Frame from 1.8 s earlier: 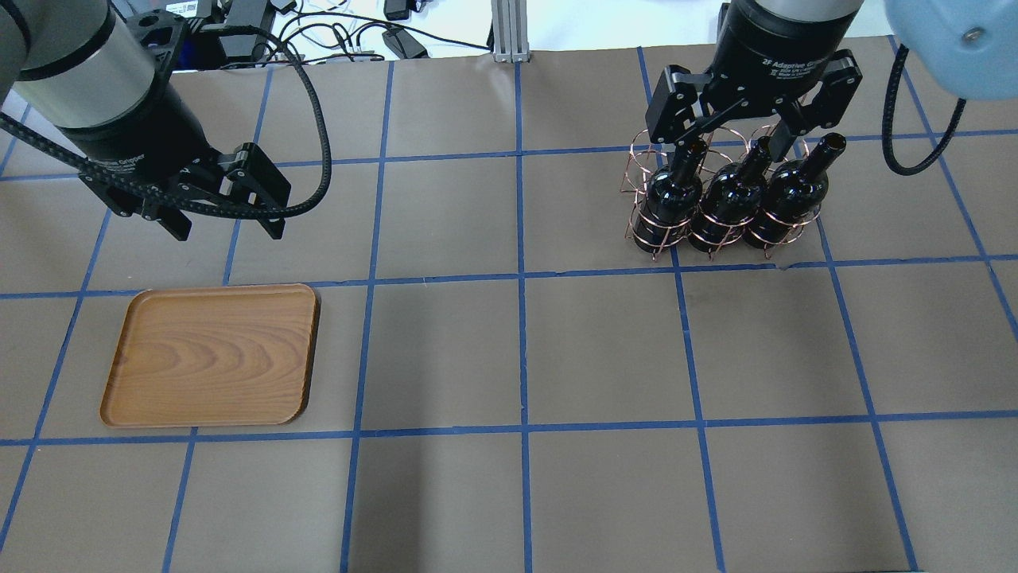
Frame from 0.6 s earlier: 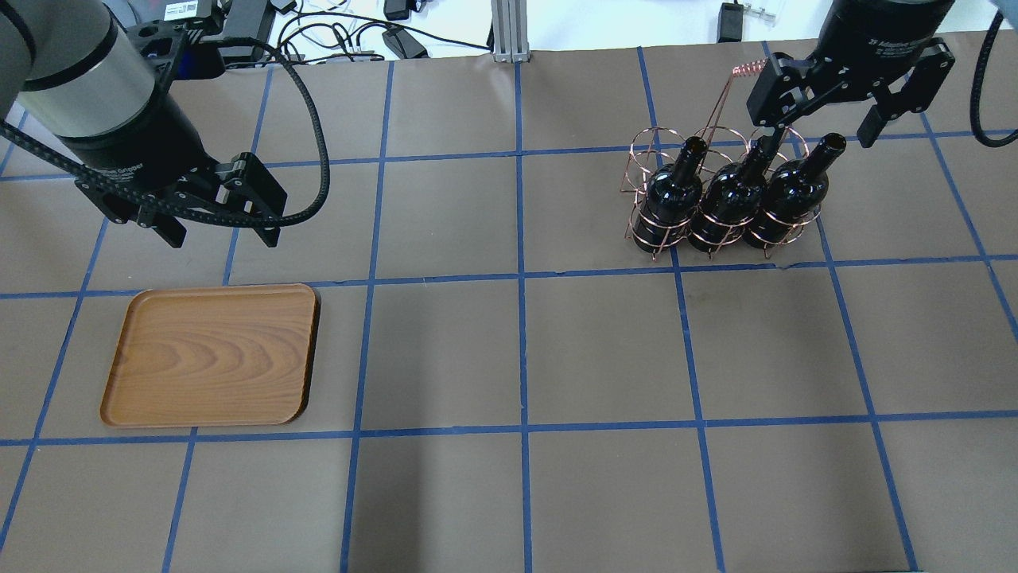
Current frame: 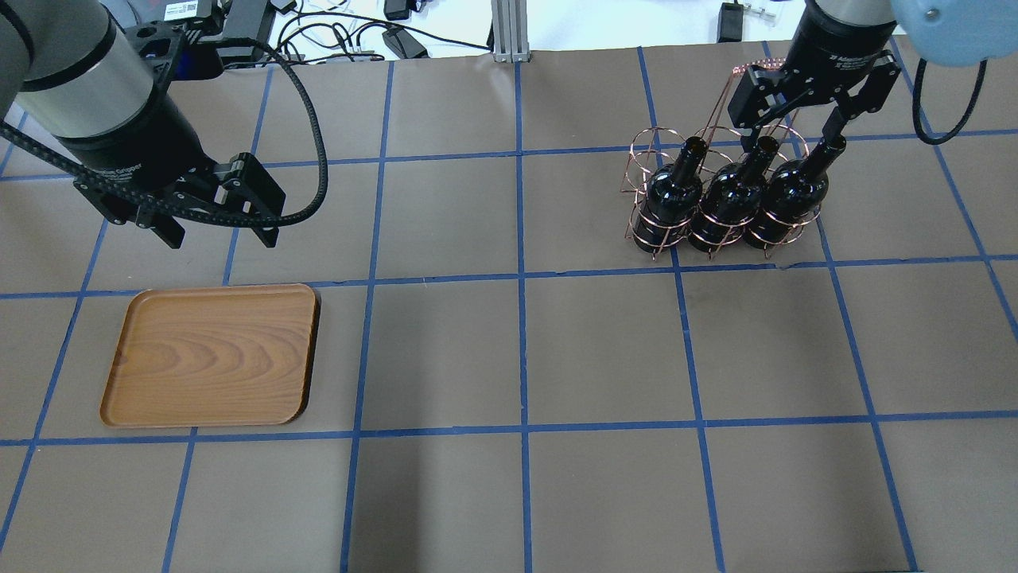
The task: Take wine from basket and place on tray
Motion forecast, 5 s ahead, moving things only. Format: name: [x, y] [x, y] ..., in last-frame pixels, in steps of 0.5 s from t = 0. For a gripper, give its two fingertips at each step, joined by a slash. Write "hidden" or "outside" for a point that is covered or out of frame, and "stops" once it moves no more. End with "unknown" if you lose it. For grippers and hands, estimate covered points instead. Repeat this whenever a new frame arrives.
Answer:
dark wine bottle: [730, 199] [730, 199] [730, 199] [730, 199] [731, 194] [732, 191] [732, 191] [732, 191] [743, 177] [742, 179] [696, 237]
robot's right gripper: [751, 145]/[828, 136] [733, 154]/[800, 146] [727, 170]/[787, 164] [733, 178]/[771, 174] [754, 165]/[756, 165] [749, 152]/[770, 150] [728, 146]/[785, 140] [737, 145]/[770, 141] [751, 129]/[776, 127] [794, 89]/[826, 86] [709, 179]/[740, 177]

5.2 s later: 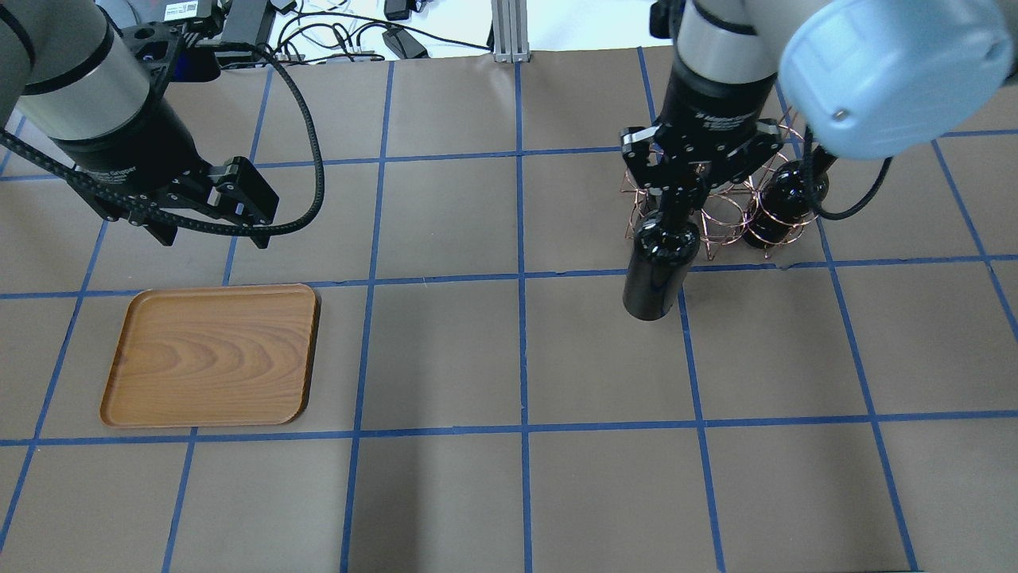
dark wine bottle: [660, 256] [552, 278] [500, 281] [492, 286] [473, 278] [463, 275] stops
robot's left gripper: [173, 236]/[261, 238] [174, 235]/[262, 238] [172, 238]/[260, 241] [171, 240]/[260, 242] [169, 241]/[258, 244] [169, 241]/[258, 244] [157, 237]/[244, 244] [138, 234]/[221, 244] [143, 238]/[224, 248] [160, 232]/[240, 241] [189, 222]/[269, 233]
robot's right gripper: [664, 203]/[694, 201] [536, 236]/[564, 238] [478, 238]/[504, 241] [476, 250]/[501, 253] [457, 238]/[482, 242] [438, 241]/[462, 246] [432, 247]/[464, 253] [420, 235]/[484, 245] [478, 196]/[555, 202] [563, 167]/[647, 164] [660, 135]/[748, 125]

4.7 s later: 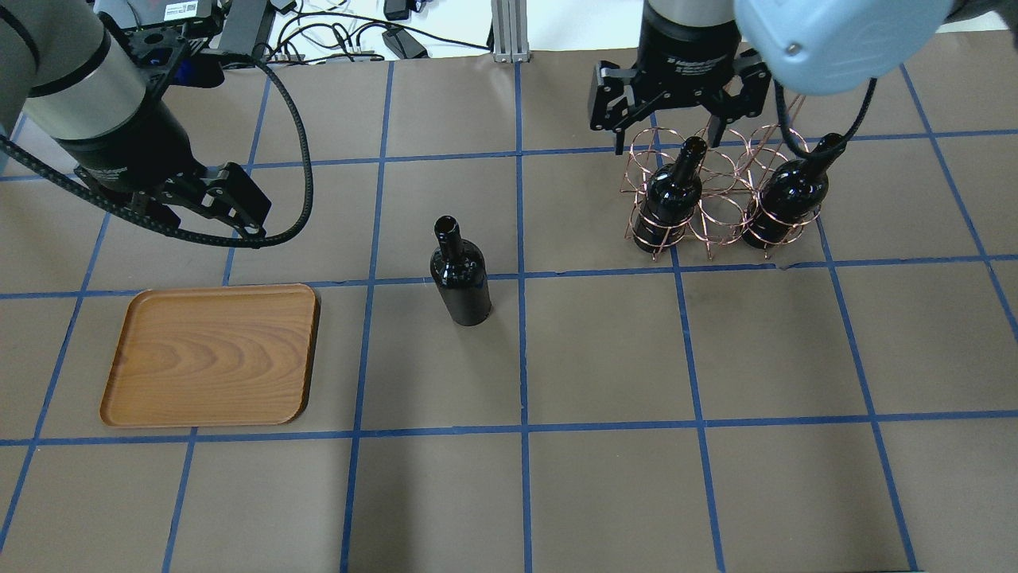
robot's left gripper: [173, 228]/[253, 239] [221, 212]/[301, 224] [323, 208]/[400, 217] [384, 211]/[456, 222] [410, 222]/[477, 234] [420, 229]/[475, 239] [429, 230]/[474, 239] [440, 239]/[464, 244] [420, 232]/[481, 244] [422, 245]/[475, 256] [439, 253]/[461, 257]
robot's right gripper: [617, 149]/[704, 142] [670, 132]/[758, 121] [670, 127]/[758, 117] [671, 124]/[759, 114] [671, 124]/[760, 113] stops

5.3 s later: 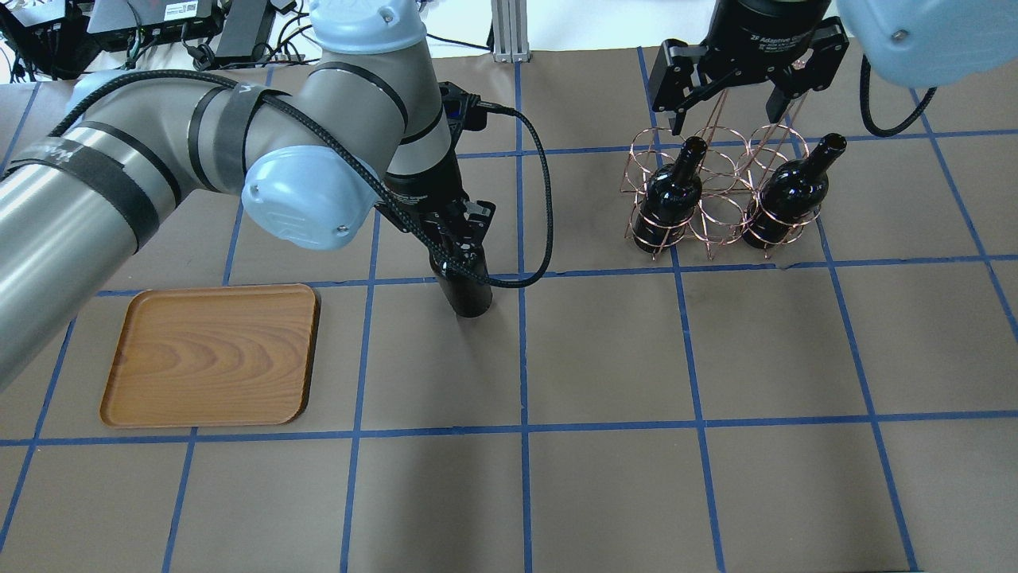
dark wine bottle: [461, 269] [390, 245] [287, 247] [212, 284] [171, 301] [165, 311] [166, 320] stops
robot's left gripper: [433, 246]/[456, 250] [357, 213]/[380, 219] [240, 213]/[263, 221] [153, 250]/[174, 258] [104, 273]/[122, 282] [100, 282]/[118, 290] [101, 285]/[119, 293] [79, 277]/[122, 294] [39, 245]/[112, 258] [134, 212]/[220, 214] [238, 199]/[320, 202]

